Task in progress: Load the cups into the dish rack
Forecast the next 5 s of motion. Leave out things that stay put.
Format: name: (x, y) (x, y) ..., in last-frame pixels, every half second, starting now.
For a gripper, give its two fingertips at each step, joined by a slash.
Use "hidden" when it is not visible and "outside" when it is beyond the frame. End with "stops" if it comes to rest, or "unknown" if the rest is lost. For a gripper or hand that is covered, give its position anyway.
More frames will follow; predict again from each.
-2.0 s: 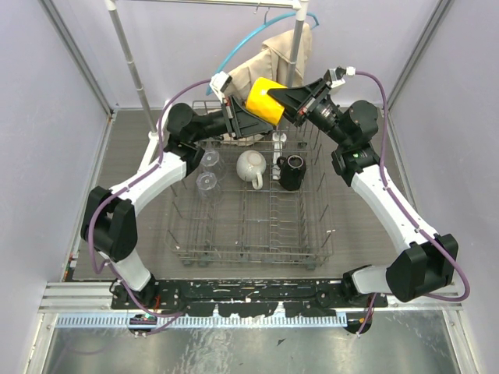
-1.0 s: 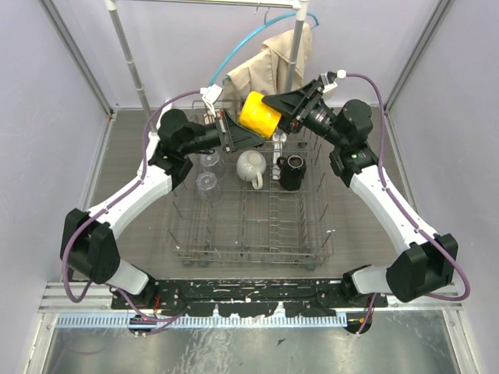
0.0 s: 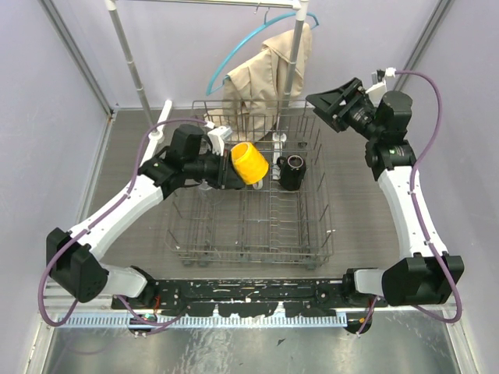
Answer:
yellow mug with black handle: (249, 164) (250, 175) (248, 175) (245, 185) (244, 191) (247, 192) (244, 199) (243, 199) stops
robot's left gripper: (242, 183)/(244, 184) (239, 192)/(242, 193) (237, 190)/(239, 191) (234, 201)/(237, 202) (233, 206)/(236, 207) (237, 207)/(240, 208) (235, 213)/(237, 214) (237, 212)/(240, 213) (234, 213)/(237, 215) (233, 215)/(240, 219) (227, 212)/(242, 220)
robot's right gripper: (308, 97)/(315, 109) (312, 100)/(321, 110) (308, 114)/(317, 124) (306, 113)/(314, 123) (305, 113)/(313, 123) (304, 114)/(312, 123) (304, 114)/(312, 124) (304, 114)/(311, 124) stops

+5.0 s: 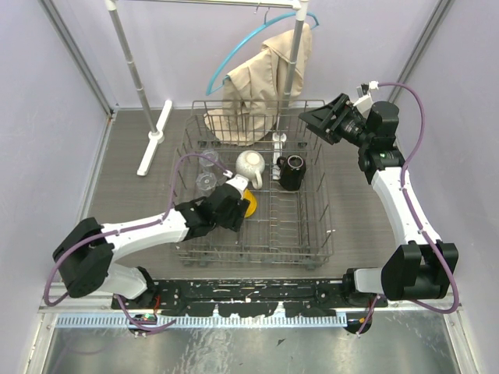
robot's left gripper: (226, 211)/(242, 219) (222, 210)/(238, 218) (221, 208)/(237, 216) (201, 180)/(226, 187) (140, 158)/(171, 150) (123, 176)/(149, 162) (120, 169)/(144, 156) (134, 174)/(159, 170) (144, 195)/(167, 191) (144, 179)/(167, 176) (151, 178)/(173, 177)
robot's right gripper: (300, 116)/(308, 125) (300, 116)/(307, 125) (299, 117)/(306, 127) (298, 128)/(308, 137) (310, 113)/(326, 121) (335, 108)/(356, 119) (336, 115)/(357, 128) (332, 119)/(352, 131) (329, 123)/(349, 134) (335, 152)/(358, 160) (334, 171)/(359, 176)

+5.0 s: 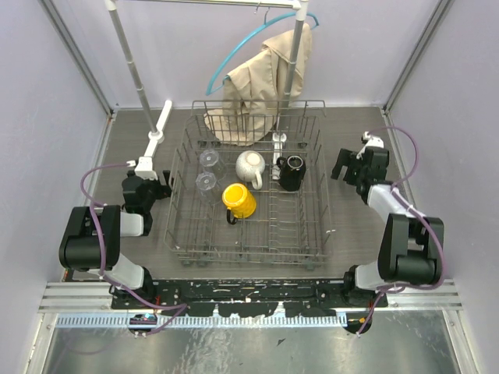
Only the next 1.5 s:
robot's right gripper: (335, 170)/(359, 176) (330, 188)/(355, 191) (327, 177)/(352, 179) (327, 180)/(352, 181)

